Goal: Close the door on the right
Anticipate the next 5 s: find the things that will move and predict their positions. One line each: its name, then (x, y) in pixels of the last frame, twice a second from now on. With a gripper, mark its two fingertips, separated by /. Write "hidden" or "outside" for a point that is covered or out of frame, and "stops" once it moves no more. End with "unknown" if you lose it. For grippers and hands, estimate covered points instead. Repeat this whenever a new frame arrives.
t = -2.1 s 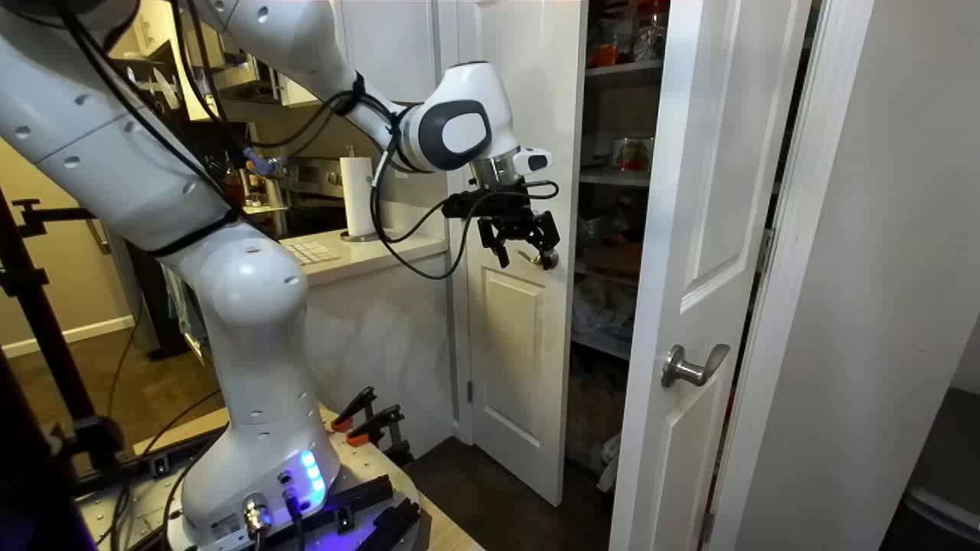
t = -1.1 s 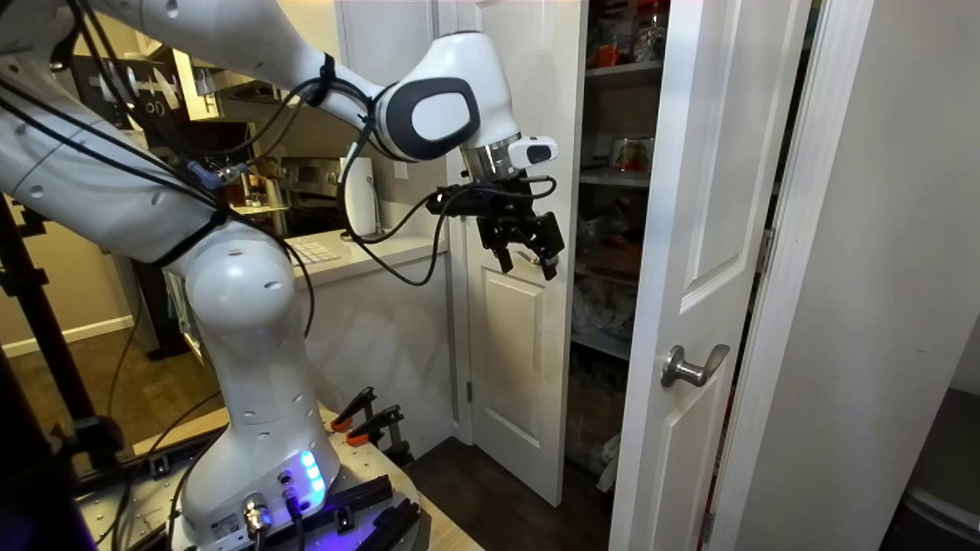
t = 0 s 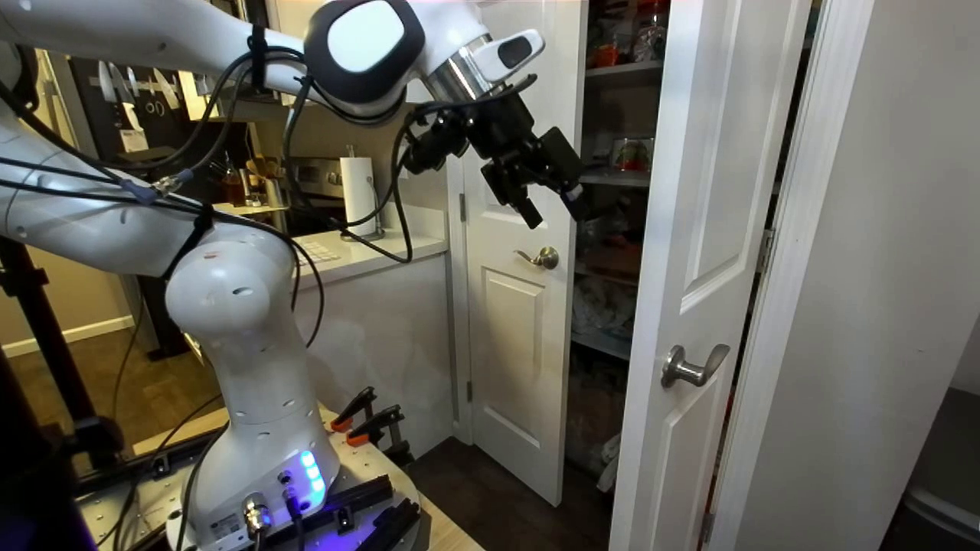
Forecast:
white panel door with silver handle: (701, 266) (701, 266) (701, 266) (701, 266) (701, 266) (701, 266) (701, 266) (697, 266) (689, 265) (681, 263) (681, 263)
gripper: (582, 217)/(540, 225) (613, 167)/(568, 183) (641, 132)/(592, 155) (623, 105)/(577, 128) (591, 102)/(549, 122) (614, 89)/(571, 114) (650, 48)/(602, 81) (677, 155)/(626, 164) (638, 154)/(592, 158) (619, 151)/(574, 155) (612, 175)/(567, 179)

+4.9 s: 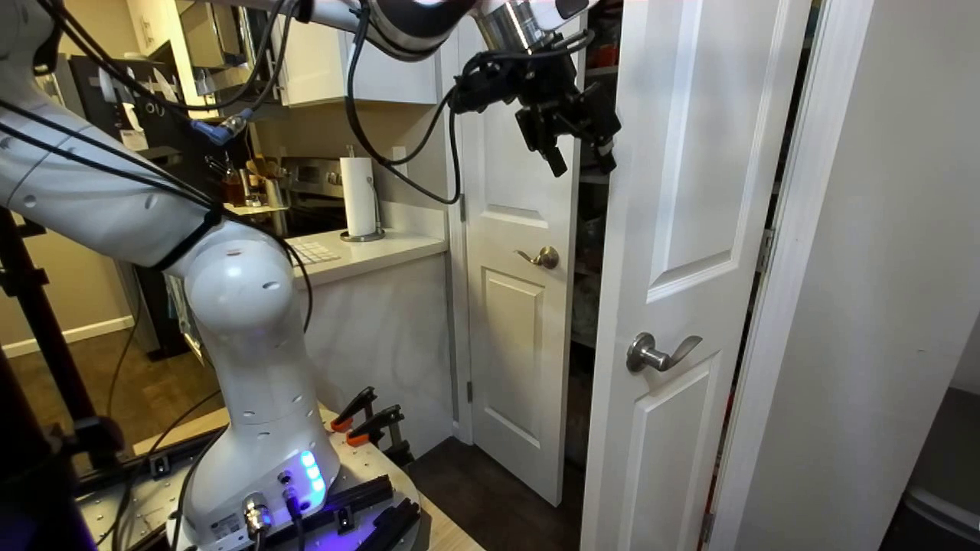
white panel door with silver handle: (681, 263) (679, 263) (676, 263) (673, 263) (661, 262) stops
gripper: (608, 172)/(565, 175) (640, 176)/(592, 185) (645, 148)/(597, 162) (622, 152)/(578, 155) (578, 176)/(540, 167) (535, 199)/(500, 186) (543, 205)/(505, 201) (553, 181)/(516, 190) (551, 175)/(517, 188) (554, 180)/(520, 192) (555, 182)/(521, 194)

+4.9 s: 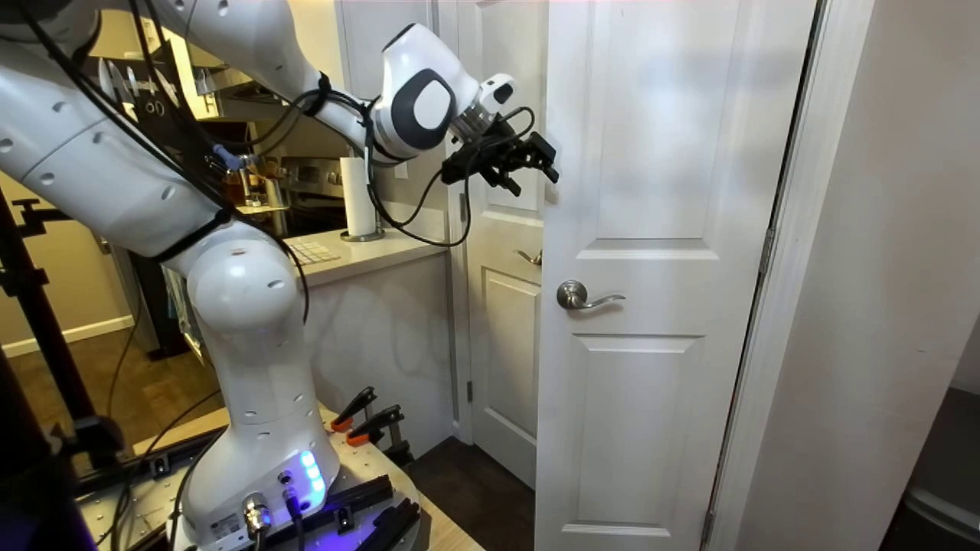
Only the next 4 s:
gripper: (555, 181)/(521, 193) (570, 162)/(536, 182) (576, 140)/(545, 167) (565, 143)/(534, 163) (543, 147)/(513, 161) (560, 142)/(529, 157) (570, 134)/(539, 149) (574, 131)/(543, 145) (575, 130)/(545, 144)

